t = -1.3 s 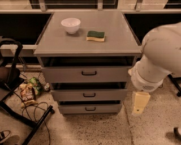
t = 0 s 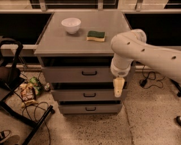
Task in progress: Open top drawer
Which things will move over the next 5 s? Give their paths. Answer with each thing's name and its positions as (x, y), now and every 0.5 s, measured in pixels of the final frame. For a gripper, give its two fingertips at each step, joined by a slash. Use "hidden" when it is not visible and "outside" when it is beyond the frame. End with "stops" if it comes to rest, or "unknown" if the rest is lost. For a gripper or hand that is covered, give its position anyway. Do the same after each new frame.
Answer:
gray drawer with black handle: (89, 60) (89, 60) (89, 60) (89, 61) (89, 62) (89, 65) (89, 67) stops
robot gripper with cream fingers: (117, 96)/(114, 76) (116, 90)/(113, 73) (115, 86)/(114, 73) (116, 82)/(114, 74) (116, 77)/(115, 74) (117, 77)/(116, 75) (118, 80)/(117, 78) (128, 91)/(127, 89) (139, 103)/(138, 100) (135, 103)/(134, 98) (120, 93)/(119, 82)

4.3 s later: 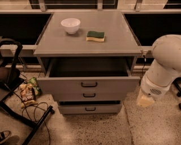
gray drawer with black handle: (89, 67) (89, 67) (89, 67) (89, 67) (89, 67) (89, 70) (89, 74) (89, 77) (89, 79) (89, 82) (89, 86)
robot gripper with cream fingers: (141, 106)/(139, 103) (125, 96)/(124, 87) (117, 93)/(116, 80) (111, 94)/(111, 78) (112, 97)/(112, 81) (114, 94)/(114, 85) (116, 93)/(115, 90) (118, 96)/(118, 93) (120, 99)/(119, 96) (121, 103)/(120, 100) (121, 105)/(120, 103)

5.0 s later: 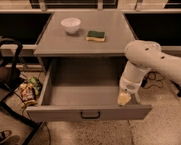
gray drawer with black handle: (89, 86) (89, 88) (89, 88) (89, 88) (89, 88) (89, 88) (89, 88) (89, 93) (89, 97) stops
robot gripper with cream fingers: (121, 105)/(120, 103) (121, 105)/(120, 103) (120, 107)/(120, 102) (121, 115)/(120, 96) (121, 116)/(120, 95) (121, 115)/(120, 100) (123, 115)/(122, 110) (125, 121)/(124, 117) (127, 129)/(126, 124) stops

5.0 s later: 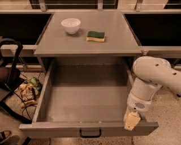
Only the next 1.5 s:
robot gripper with cream fingers: (128, 130)/(126, 125) (132, 130)/(129, 109) (143, 121)/(132, 88) (152, 111)/(134, 71)

